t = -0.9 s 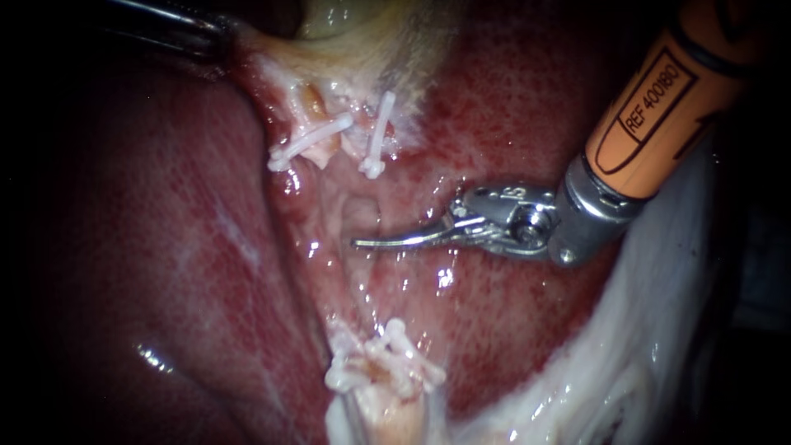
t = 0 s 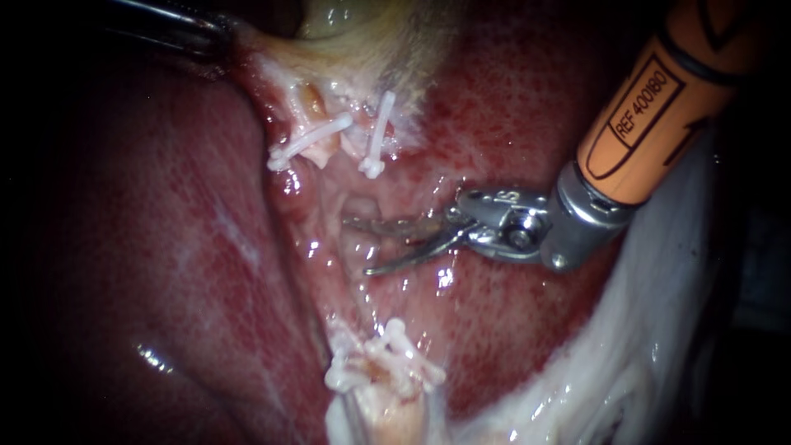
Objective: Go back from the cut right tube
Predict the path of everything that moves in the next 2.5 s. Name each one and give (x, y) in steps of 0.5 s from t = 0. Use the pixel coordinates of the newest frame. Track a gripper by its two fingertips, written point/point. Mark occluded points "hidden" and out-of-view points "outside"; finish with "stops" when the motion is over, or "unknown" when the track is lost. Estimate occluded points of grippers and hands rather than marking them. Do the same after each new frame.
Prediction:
gallbladder with clipped tube ends: (346, 64) (345, 64) (345, 63) (354, 69) (374, 80) (377, 83)
left gripper: (237, 41)/(229, 64) (235, 40)/(226, 63) (234, 38)/(225, 62) (251, 51)/(242, 75) (287, 84)/(279, 109) (295, 89)/(287, 112)
right gripper: (342, 222)/(365, 272) (414, 230)/(421, 302) (504, 225)/(513, 300) (509, 220)/(515, 297) stops

